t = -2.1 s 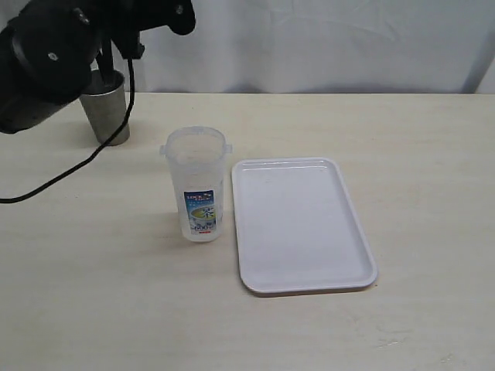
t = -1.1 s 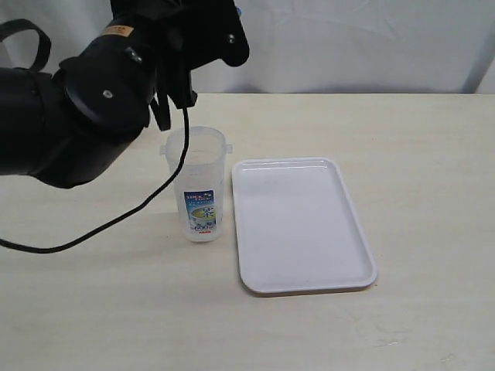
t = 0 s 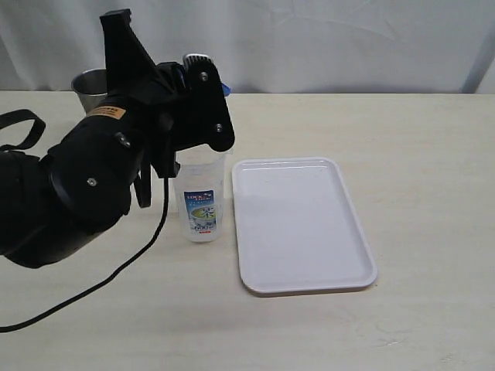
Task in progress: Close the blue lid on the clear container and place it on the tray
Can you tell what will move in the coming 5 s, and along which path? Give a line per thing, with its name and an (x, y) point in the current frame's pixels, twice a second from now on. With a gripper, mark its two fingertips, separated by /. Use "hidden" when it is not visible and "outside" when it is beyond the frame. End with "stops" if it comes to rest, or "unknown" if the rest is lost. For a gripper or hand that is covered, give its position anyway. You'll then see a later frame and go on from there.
blue lid: (188, 83) (198, 80) (199, 87) (198, 97) (196, 100) (203, 104) (194, 114) (194, 112) (195, 111) (199, 114) (206, 120)
robot's left gripper: (172, 67)/(174, 74) (183, 67)/(185, 75) (181, 81)/(183, 88) (181, 81)/(184, 88) (181, 85)/(184, 92) (187, 91)/(190, 98) (180, 106)/(182, 113) (178, 99)/(180, 106) (176, 91)/(178, 98) (192, 91)/(194, 98) (187, 106)/(189, 113)

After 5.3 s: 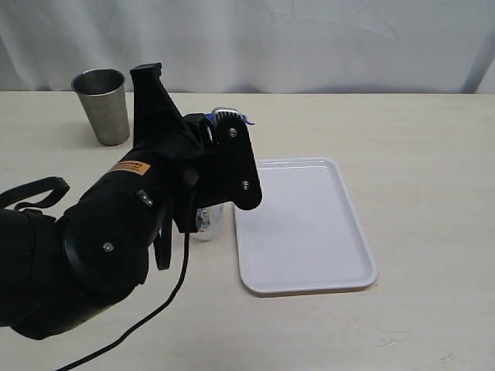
blue lid: (210, 124) (209, 127) (204, 133) (200, 134) (199, 134) (201, 139) stops
robot's left gripper: (197, 118)/(199, 125) (200, 133)/(202, 140) (200, 155)/(202, 162) (196, 160)/(198, 166) (198, 164)/(200, 170) (195, 159)/(201, 178) (178, 142)/(192, 183) (170, 148)/(189, 188) (140, 134)/(173, 158) (140, 51)/(142, 52) (71, 61)/(73, 63)

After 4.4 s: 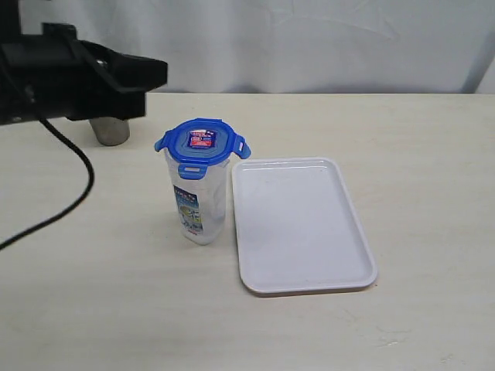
robot's left gripper: (167, 68)/(169, 69) (96, 67)/(98, 68) (91, 95)/(92, 96) (115, 129)/(116, 130) (157, 178)/(158, 180) (159, 170)/(160, 172) (160, 161)/(161, 162) (160, 160)/(161, 161) (159, 155)/(160, 156) (157, 151)/(158, 152) (152, 155)/(153, 156)
robot's right gripper: outside outside outside outside (385, 66)/(388, 66) (265, 90)/(267, 90) (240, 107)/(242, 107) (236, 127)/(239, 127) (235, 139)/(237, 138) (228, 148)/(230, 147) (247, 95)/(250, 94)

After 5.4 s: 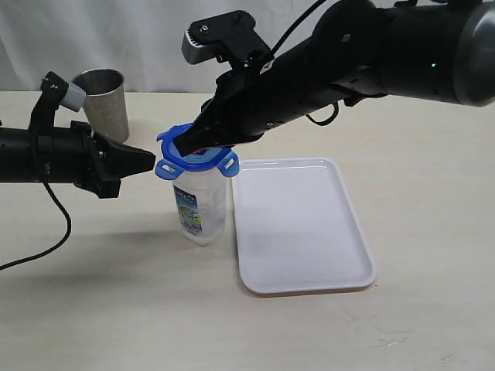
robot's left gripper: (152, 158)/(153, 159) (153, 159)/(154, 160) (153, 159)/(155, 160) (154, 159)/(155, 160) (153, 161)/(156, 163) (140, 172)/(163, 208) (160, 190)/(185, 222) (149, 187)/(178, 217) (154, 198)/(177, 234) (104, 149)/(143, 172) outside/(55, 144)

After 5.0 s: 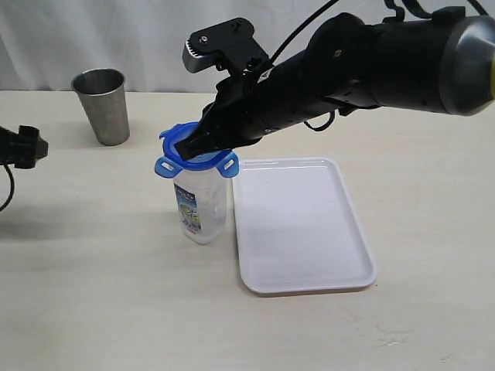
robot's left gripper: outside/(55, 144) outside outside outside/(62, 47) (75, 163)/(127, 194) (146, 176)/(177, 220) (186, 165)/(213, 214) (188, 161)/(220, 205) (195, 163)/(228, 204) (198, 166)/(226, 200) (199, 167)/(226, 199)
robot's right gripper: (195, 138)/(198, 137) (195, 138)/(198, 137) (196, 138)/(198, 137) (196, 138)/(198, 137) (196, 138)/(198, 137) (196, 138)/(198, 137) (196, 138)/(198, 137) (196, 138)/(198, 137) (196, 138)/(198, 137) (196, 139)/(198, 137) (190, 101)/(196, 98)

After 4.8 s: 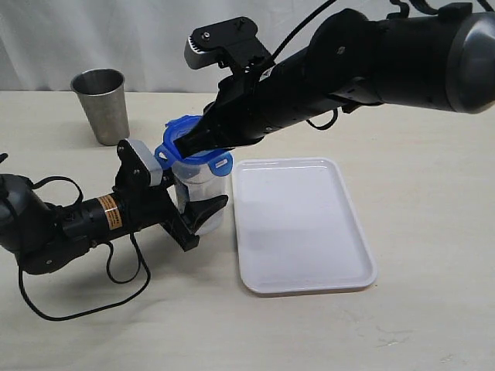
blue lid: (197, 141) (203, 144) (201, 147) (178, 148) (177, 150) (175, 144) (172, 139) (170, 136) (172, 138) (176, 139) (179, 140)
clear plastic container: (200, 183) (205, 186) (204, 189) (183, 192) (182, 192) (181, 188) (179, 185) (177, 181) (178, 181) (181, 184) (183, 185)
robot's left gripper: (199, 167)/(226, 200) (210, 168)/(234, 204) (207, 169)/(227, 203) (196, 176)/(208, 213) (196, 176)/(208, 213) (196, 176)/(208, 213) (193, 173)/(206, 207) (189, 169)/(205, 201) (189, 168)/(205, 198) (191, 169)/(205, 203) (194, 171)/(208, 206)
robot's right gripper: (196, 137)/(198, 136) (184, 86)/(211, 65) (244, 116)/(263, 88) (174, 168)/(174, 132) (187, 183)/(183, 148) (193, 183)/(187, 152) (190, 189)/(184, 162) (187, 182)/(183, 156) (185, 181)/(180, 157) (182, 187)/(183, 150) (134, 136)/(158, 105)

